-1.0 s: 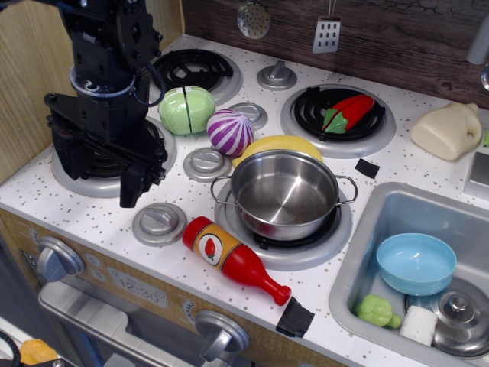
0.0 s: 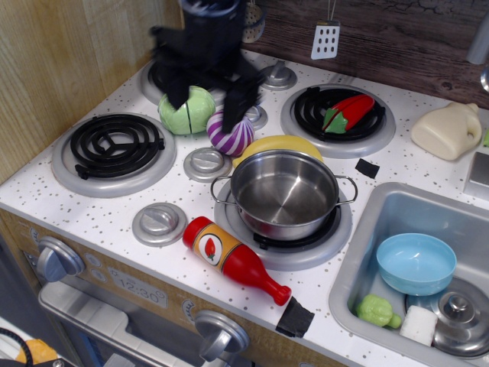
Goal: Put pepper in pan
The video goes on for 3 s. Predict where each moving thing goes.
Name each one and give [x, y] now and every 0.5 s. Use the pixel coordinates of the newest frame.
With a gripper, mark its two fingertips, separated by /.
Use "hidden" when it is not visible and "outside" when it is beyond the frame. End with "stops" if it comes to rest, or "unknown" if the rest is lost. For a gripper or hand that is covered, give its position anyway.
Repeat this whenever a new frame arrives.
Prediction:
red toy chili pepper with green stem: [348, 113] [348, 113] [348, 113] [348, 113] [346, 114] [326, 98] [308, 83]
black robot gripper: [177, 106]/[228, 132] [257, 98]/[307, 123] [311, 97]/[358, 121] [324, 104]/[365, 129] [321, 116]/[358, 139] [299, 107]/[331, 128] [278, 94]/[309, 115]

